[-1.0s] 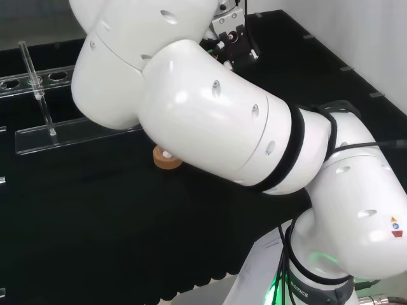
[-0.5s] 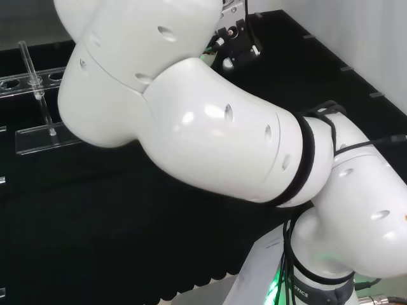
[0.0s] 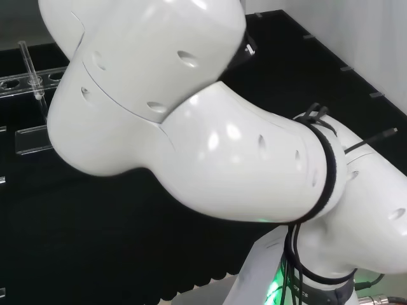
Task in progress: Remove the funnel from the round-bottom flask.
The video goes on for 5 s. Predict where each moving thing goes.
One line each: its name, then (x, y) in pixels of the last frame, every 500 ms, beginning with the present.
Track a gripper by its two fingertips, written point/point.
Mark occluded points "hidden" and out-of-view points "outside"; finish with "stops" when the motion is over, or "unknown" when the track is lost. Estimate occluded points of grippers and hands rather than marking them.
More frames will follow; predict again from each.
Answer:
black robot gripper: (226, 69)/(252, 56) (217, 76)/(244, 63) (202, 86)/(228, 75) (181, 100)/(207, 90) (164, 106)/(191, 99) (153, 107)/(181, 104) (149, 111)/(177, 109) (153, 113)/(172, 111) (156, 103)/(169, 102) (156, 88)/(169, 87) (156, 73)/(170, 72)

